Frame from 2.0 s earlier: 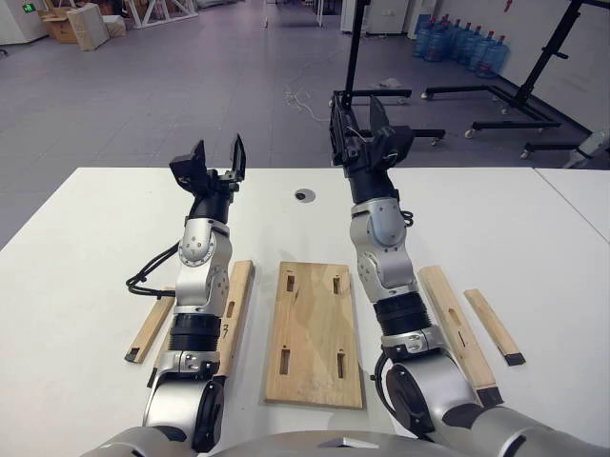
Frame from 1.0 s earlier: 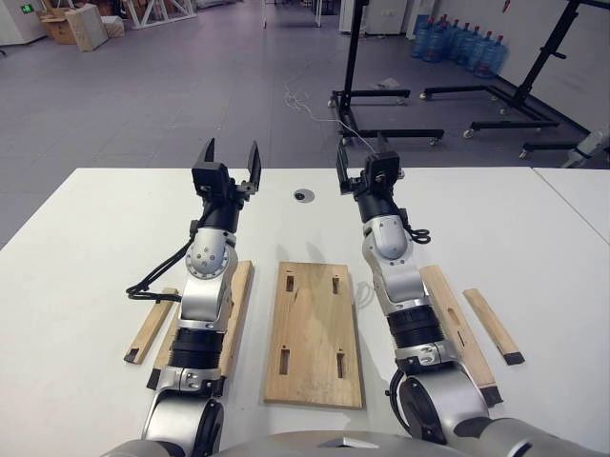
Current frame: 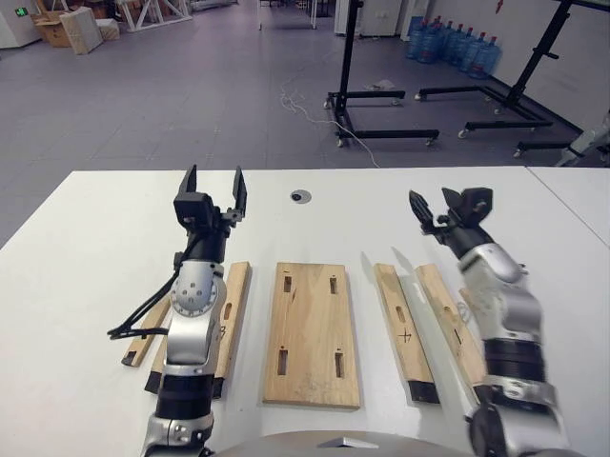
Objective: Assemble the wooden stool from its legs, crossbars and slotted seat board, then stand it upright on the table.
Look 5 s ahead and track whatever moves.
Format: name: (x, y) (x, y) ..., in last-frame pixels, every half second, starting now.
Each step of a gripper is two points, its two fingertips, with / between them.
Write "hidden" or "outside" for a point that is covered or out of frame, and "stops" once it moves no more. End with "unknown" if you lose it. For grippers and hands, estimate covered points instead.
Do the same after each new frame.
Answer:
short wooden crossbar: (494, 327) (494, 327) (489, 328) (430, 240) (287, 145) (270, 178) (263, 192) (250, 194) (207, 221) (160, 271) (163, 279)
left gripper: (195, 165)/(239, 166) (197, 185)/(241, 183) (196, 175)/(241, 174) (200, 166)/(237, 164) (254, 147)/(262, 142) (273, 169)/(283, 164) (280, 182)/(289, 178) (264, 186)/(272, 182) (217, 211)/(225, 207) (169, 260)/(178, 257) (170, 267)/(180, 265)
right gripper: (410, 190)/(442, 188) (459, 299)/(491, 292) (479, 336)/(501, 331) (427, 252)/(445, 248) (290, 169)/(306, 158) (280, 201)/(293, 185) (275, 214)/(287, 197) (287, 218)/(300, 198) (318, 208)/(338, 190) (344, 182)/(371, 173) (338, 188)/(364, 178)

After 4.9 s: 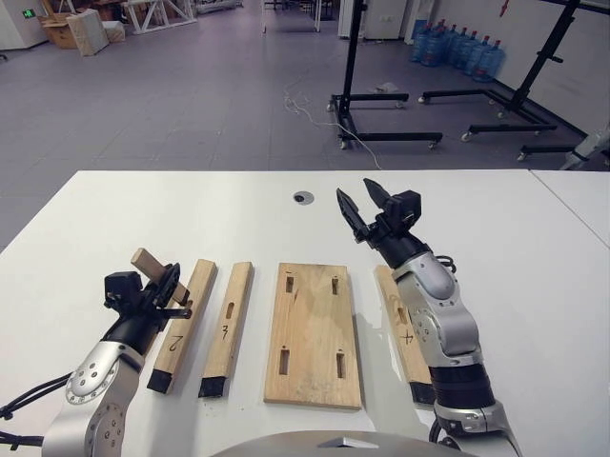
short wooden crossbar: (161, 277) (170, 286) (168, 286) (171, 288) (176, 289) (173, 288) (166, 289) stops
left gripper: (169, 265)/(178, 263) (176, 274)/(185, 272) (175, 275)/(184, 273) (178, 278)/(187, 276) (182, 279)/(191, 278) (178, 283)/(191, 282) (167, 283)/(187, 284) (161, 230)/(183, 231) (151, 176)/(174, 177) (144, 185)/(167, 184) (146, 213)/(169, 214)
right gripper: (337, 189)/(364, 178) (338, 187)/(365, 177) (338, 186)/(365, 176) (338, 185)/(365, 176) (338, 185)/(365, 175) (338, 184)/(365, 175) (339, 183)/(366, 173) (343, 179)/(371, 170) (346, 178)/(373, 169) (344, 180)/(371, 170) (335, 184)/(360, 172)

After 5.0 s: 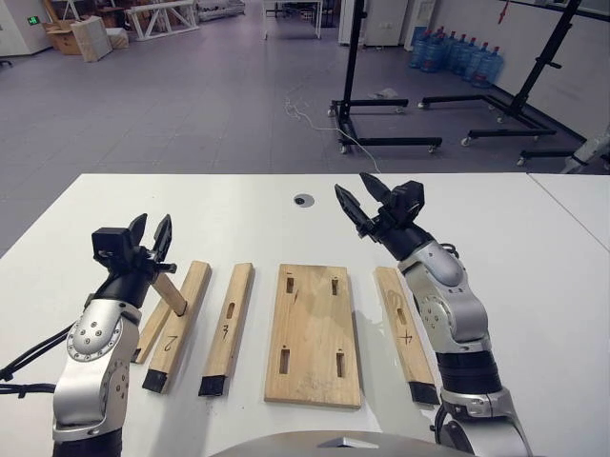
short wooden crossbar: (169, 290) (168, 290) (166, 290) (170, 290) (170, 290) (160, 283) (169, 228) (201, 172) (235, 168) (249, 192) (285, 205)
wooden leg marked 2: (177, 326) (177, 326) (177, 326) (177, 326) (177, 326) (172, 318) (202, 259) (254, 204) (288, 207) (309, 214) (345, 202)
left gripper: (146, 213)/(169, 214) (87, 236)/(112, 233) (98, 310)/(129, 308) (144, 334)/(178, 335) (155, 346)/(190, 347) (151, 336)/(180, 336) (179, 286)/(205, 286) (224, 239)/(246, 243) (249, 241)/(268, 253) (256, 244)/(269, 258) (243, 249)/(256, 257)
right gripper: (335, 184)/(360, 172) (343, 192)/(369, 182) (351, 205)/(376, 197) (347, 213)/(373, 207) (350, 202)/(375, 197) (356, 199)/(380, 196) (336, 173)/(353, 172) (311, 143)/(311, 145) (315, 132)/(300, 135) (323, 135)/(309, 132) (330, 149)/(327, 135)

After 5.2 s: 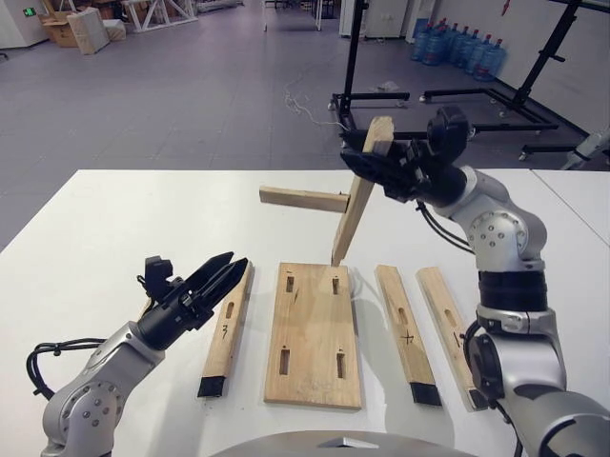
short wooden crossbar: (304, 199) (310, 228) (307, 235) (307, 239) (311, 239) stops
wooden leg marked 2: (361, 190) (359, 229) (356, 235) (356, 238) (358, 239) stops
wooden leg marked 1: (454, 337) (454, 337) (454, 337) (454, 337) (454, 337) (454, 337) (454, 337) (454, 337) (457, 336) (445, 206) (369, 108)
left gripper: (234, 252)/(248, 258) (221, 243)/(234, 246) (226, 246)/(239, 248) (229, 249)/(242, 250) (228, 250)/(241, 250) (227, 251)/(240, 251) (198, 256)/(219, 253) (155, 262)/(189, 255) (163, 262)/(196, 255) (177, 213)/(208, 210) (224, 189)/(240, 204)
right gripper: (340, 153)/(340, 133) (338, 199)/(341, 179) (335, 208)/(336, 187) (339, 208)/(340, 187) (354, 193)/(356, 174) (370, 179)/(372, 162) (409, 215)/(424, 204) (430, 321)/(462, 315) (445, 341)/(471, 338) (432, 220)/(457, 223) (376, 95)/(397, 86)

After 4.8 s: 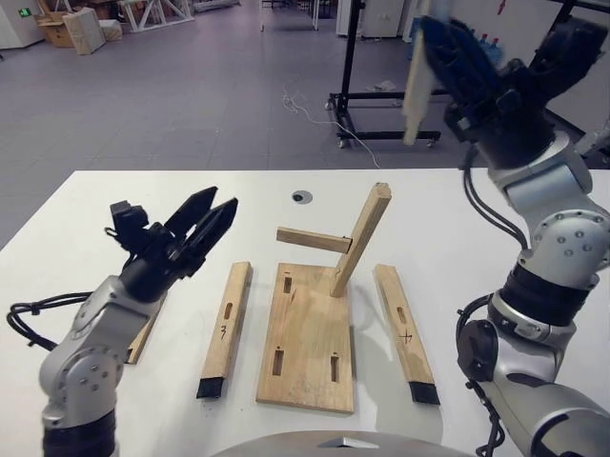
short wooden crossbar: (315, 240) (315, 240) (315, 240) (315, 240) (315, 240) (315, 240) (315, 240) (315, 240) (315, 240) (317, 242) (323, 252)
wooden leg marked 2: (361, 240) (361, 240) (361, 240) (361, 240) (361, 240) (361, 240) (361, 240) (361, 240) (361, 240) (363, 242) (371, 251)
wooden leg marked 1: (425, 52) (285, 190) (237, 233) (242, 241) (242, 245) (240, 234) (236, 220) (241, 217) (249, 227) (258, 236) (259, 247)
slotted wooden seat board: (309, 338) (309, 338) (309, 338) (309, 338) (309, 338) (309, 338) (309, 338) (309, 338) (309, 338) (310, 341) (319, 353)
left gripper: (216, 187)/(237, 198) (235, 192)/(243, 214) (244, 202)/(249, 227) (244, 202)/(250, 225) (244, 202)/(249, 220) (242, 195)/(248, 211) (239, 185)/(247, 201) (247, 187)/(255, 205) (259, 200)/(263, 220) (269, 212)/(272, 233) (272, 228)/(271, 250)
right gripper: (420, 17)/(448, 19) (309, 212)/(321, 187) (271, 281)/(279, 247) (271, 287)/(279, 254) (271, 289)/(278, 256) (293, 232)/(303, 204) (321, 161)/(333, 139) (343, 105)/(360, 89) (336, 112)/(350, 95) (337, 130)/(345, 113) (337, 134)/(347, 117)

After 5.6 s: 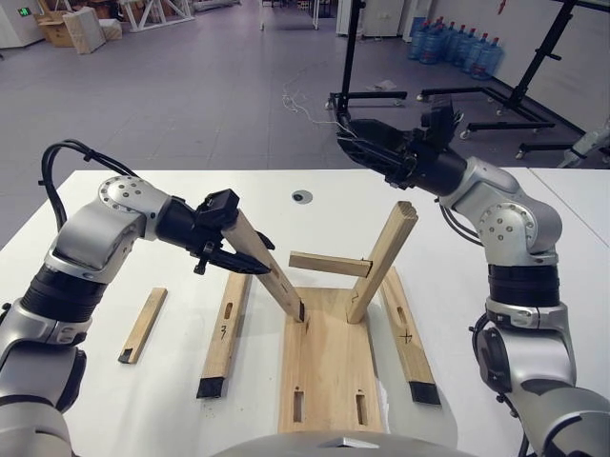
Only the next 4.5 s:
short wooden crossbar: (330, 264) (310, 269) (303, 272) (303, 273) (302, 273) (306, 278) (311, 280) (315, 282) stops
wooden leg marked 2: (381, 262) (361, 266) (354, 267) (354, 267) (354, 268) (358, 272) (363, 274) (367, 277) stops
wooden leg marked 1: (261, 259) (248, 265) (242, 270) (242, 271) (243, 270) (248, 267) (256, 268) (264, 271) (270, 272) (270, 272)
slotted wooden seat board: (329, 368) (308, 374) (304, 375) (309, 375) (310, 374) (315, 379) (318, 382) stops
left gripper: (274, 248)/(271, 271) (261, 253)/(256, 276) (255, 258)/(252, 281) (255, 258)/(253, 281) (255, 256)/(254, 277) (261, 252)/(259, 271) (264, 255)/(263, 274) (267, 259)/(266, 279) (269, 263)/(268, 283) (268, 264)/(267, 284)
right gripper: (337, 139)/(349, 121) (353, 188)/(359, 165) (359, 224)/(358, 199) (359, 239)/(353, 213) (358, 244)/(351, 217) (360, 249)/(354, 221) (358, 251)/(353, 222) (354, 252)/(352, 223) (351, 253)/(350, 224) (346, 253)/(346, 224)

